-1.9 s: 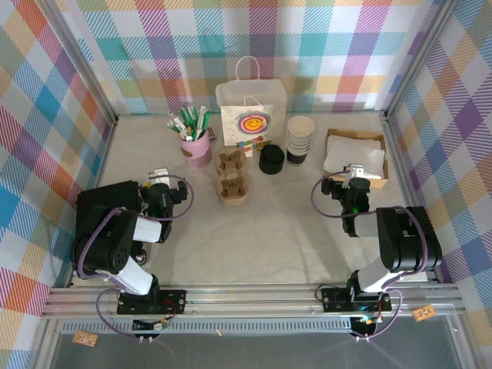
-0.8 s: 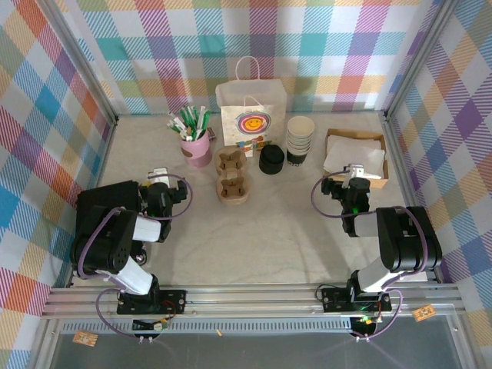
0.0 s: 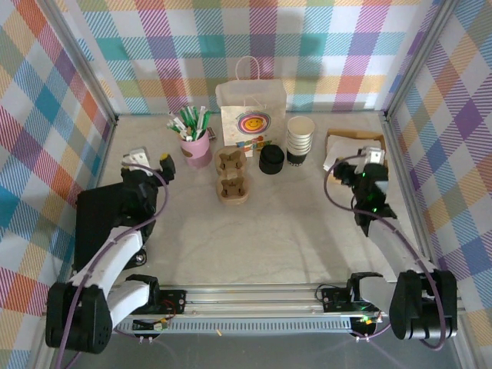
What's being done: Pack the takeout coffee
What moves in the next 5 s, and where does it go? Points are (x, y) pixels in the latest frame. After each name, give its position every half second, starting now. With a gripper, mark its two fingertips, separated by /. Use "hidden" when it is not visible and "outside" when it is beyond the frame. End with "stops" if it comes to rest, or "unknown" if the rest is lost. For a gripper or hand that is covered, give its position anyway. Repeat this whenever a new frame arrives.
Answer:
robot's left gripper: (137, 162)/(164, 155) (183, 135)/(207, 134) (212, 156)/(234, 158) (228, 160)/(249, 165) (231, 161)/(253, 164) stops
robot's right gripper: (342, 160)/(363, 162) (342, 129)/(357, 134) (324, 120)/(340, 124) (325, 122)/(337, 127) (314, 125)/(322, 129) (310, 126)/(317, 130) stops

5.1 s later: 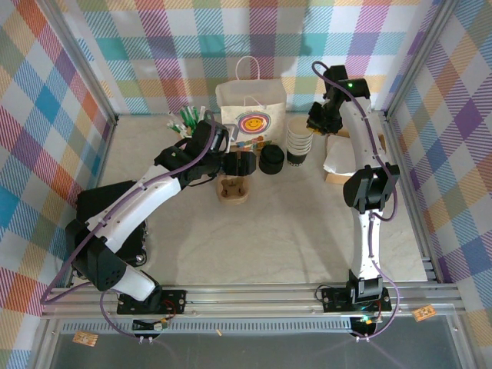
black and white paper cup: (299, 135) (299, 135) (299, 134) (300, 133) (302, 127) (305, 119) (307, 120) (307, 140) (298, 188) (291, 219) (281, 227)
robot's left gripper: (229, 161)/(253, 163) (228, 160)/(252, 162) (228, 160)/(252, 162) (227, 159)/(251, 161) (225, 158)/(249, 160) (225, 157)/(249, 159) (224, 157)/(248, 158) (216, 162)/(240, 161) (207, 158)/(232, 158) (198, 162)/(223, 161) (195, 176)/(219, 173)
robot's right gripper: (312, 130)/(314, 131) (313, 131)/(313, 132) (313, 132)/(314, 132) (314, 131)/(315, 131) (317, 123)/(318, 123) (321, 118)/(321, 118) (325, 120)/(325, 120) (324, 138)/(325, 138) (319, 183)/(319, 183) (307, 215)/(307, 215) (293, 220)/(294, 220)

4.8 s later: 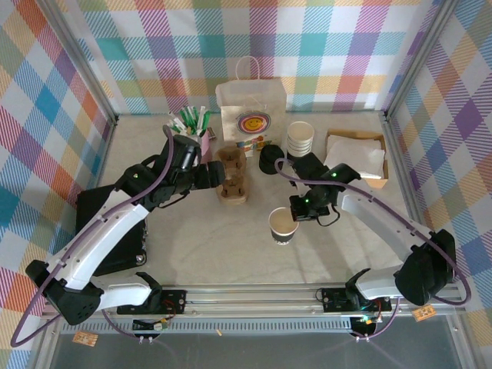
robot's left gripper: (195, 174)/(219, 171) (195, 176)/(220, 173) (198, 177)/(222, 174) (201, 175)/(225, 173) (208, 164)/(232, 164) (203, 162)/(228, 163) (190, 165)/(217, 167) (192, 170)/(218, 171) (193, 172)/(219, 173) (192, 174)/(218, 175) (192, 176)/(218, 177)
robot's right gripper: (296, 218)/(296, 218) (290, 219)/(290, 219) (286, 219)/(290, 219) (286, 216)/(296, 213) (283, 187)/(298, 184) (268, 166)/(283, 164) (264, 161)/(278, 159) (268, 155)/(280, 154) (264, 150)/(278, 149) (262, 153)/(277, 151) (259, 154)/(273, 153)

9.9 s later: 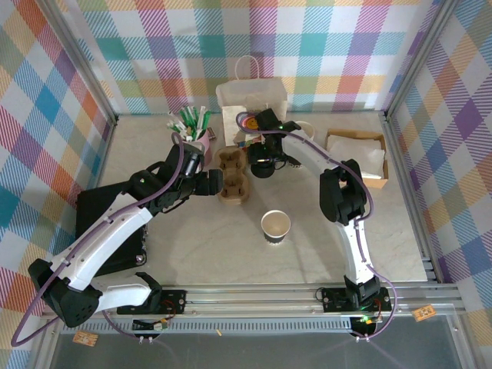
black cup lid: (263, 158) (262, 157) (263, 156) (263, 156) (264, 157) (266, 159) (267, 160) (270, 164) (277, 169) (288, 175) (300, 177)
stack of black lids: (263, 164) (262, 163) (263, 164) (263, 165) (264, 167) (265, 169) (266, 170) (269, 174) (276, 180) (286, 185) (297, 188)
robot's left gripper: (190, 177)/(216, 178) (190, 177)/(216, 177) (190, 177)/(216, 178) (190, 177)/(216, 178) (197, 175)/(219, 172) (222, 176)/(231, 170) (239, 174)/(248, 168) (246, 171)/(252, 166) (253, 172)/(259, 168) (259, 178)/(264, 174) (270, 188)/(276, 184)
robot's right gripper: (254, 160)/(274, 158) (255, 160)/(272, 158) (257, 160)/(272, 158) (257, 162)/(272, 160) (258, 162)/(274, 161) (261, 164)/(276, 163) (261, 165)/(275, 165) (264, 169)/(279, 169) (271, 175)/(286, 175) (282, 181)/(298, 182) (296, 182)/(311, 185)

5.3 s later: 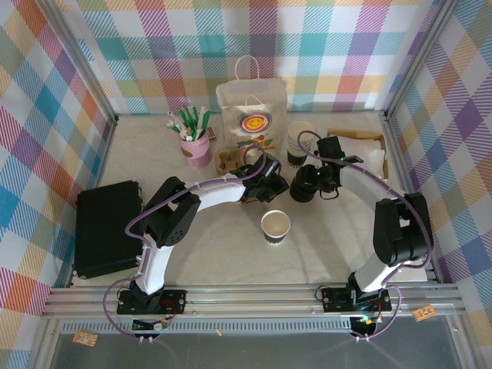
black cup lid: (307, 176) (310, 177) (311, 177) (312, 178) (313, 178) (313, 178) (313, 178) (313, 178) (316, 172) (318, 170) (319, 168)
robot's left gripper: (278, 193)/(285, 188) (288, 191)/(295, 185) (289, 192)/(296, 185) (289, 194)/(296, 187) (290, 195)/(296, 187) (291, 193)/(297, 185) (293, 193)/(298, 184) (291, 198)/(297, 190) (294, 191)/(301, 183) (289, 192)/(297, 185) (276, 164)/(287, 159)
robot's right gripper: (301, 181)/(316, 185) (303, 181)/(318, 186) (304, 181)/(318, 186) (304, 182)/(319, 187) (305, 182)/(319, 188) (305, 183)/(320, 189) (305, 183)/(320, 189) (305, 182)/(320, 188) (309, 177)/(323, 182) (309, 176)/(325, 180) (310, 169)/(327, 172)

